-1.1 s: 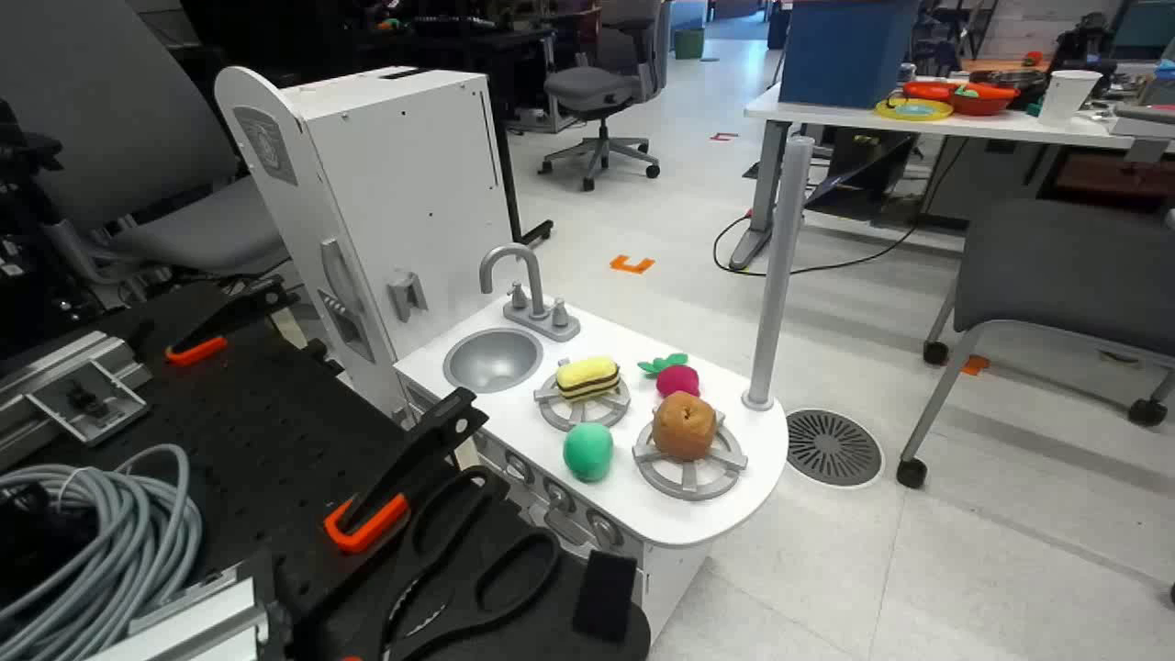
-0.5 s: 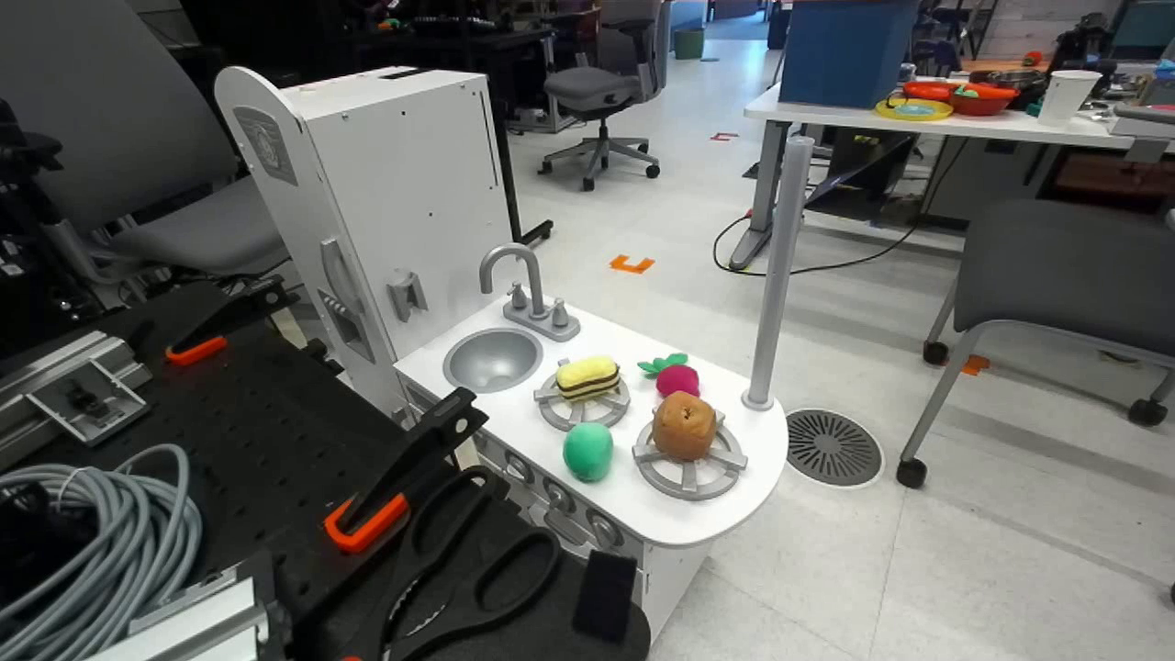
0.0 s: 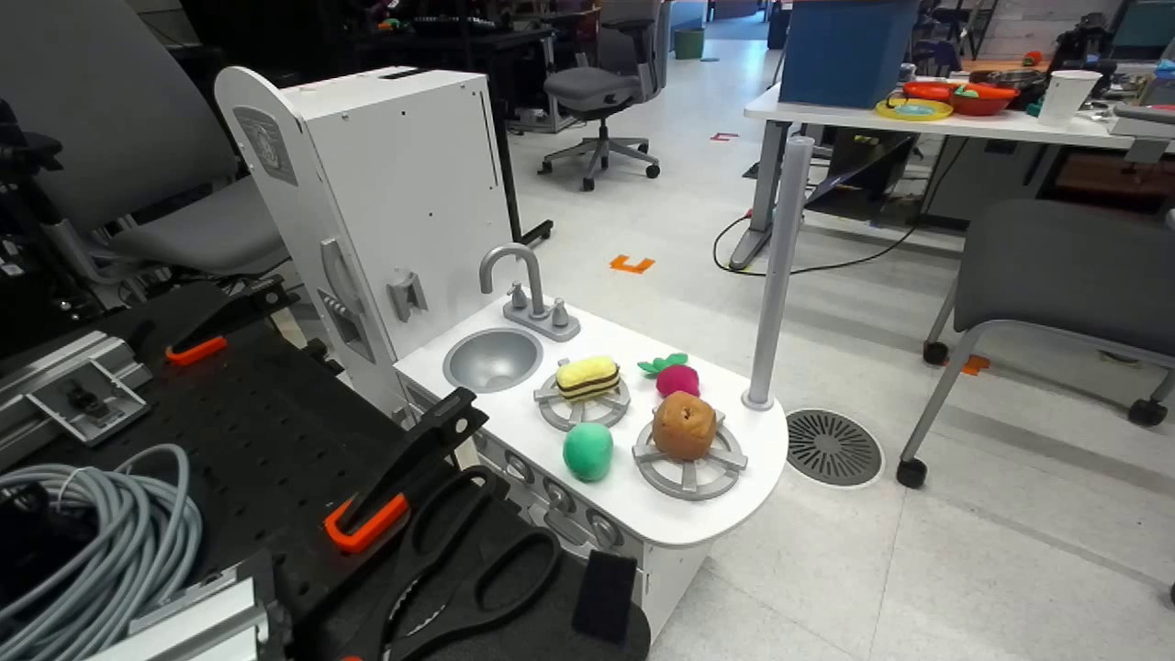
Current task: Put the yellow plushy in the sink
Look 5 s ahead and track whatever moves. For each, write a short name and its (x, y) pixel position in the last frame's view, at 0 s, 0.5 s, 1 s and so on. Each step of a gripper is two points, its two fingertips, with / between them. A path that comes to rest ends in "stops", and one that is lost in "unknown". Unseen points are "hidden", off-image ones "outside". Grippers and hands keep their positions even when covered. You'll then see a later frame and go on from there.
yellow striped plushy: (587, 378) (587, 378) (587, 378) (587, 378) (587, 378) (587, 378) (587, 378) (589, 378) (582, 364) (484, 332) (476, 347)
gripper: outside outside (287, 32)/(247, 60) (475, 150)/(428, 164) (532, 286)/(509, 268) (550, 341)/(544, 315) (587, 375)/(587, 347) (588, 408)/(588, 384) (583, 378)/(581, 370) (486, 345)/(484, 341) (476, 359)/(475, 355)

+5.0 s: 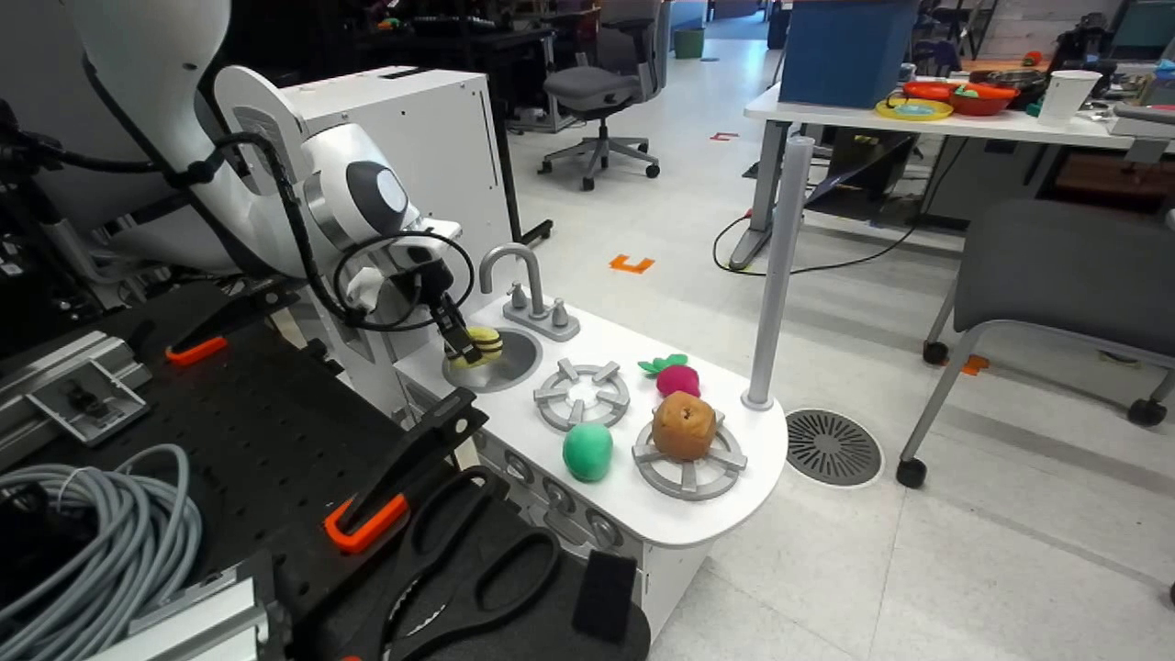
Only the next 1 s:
yellow striped plushy: (476, 347) (487, 357) (498, 368)
gripper: (476, 359)/(475, 355) (507, 364)/(502, 354) (495, 364)/(486, 341)

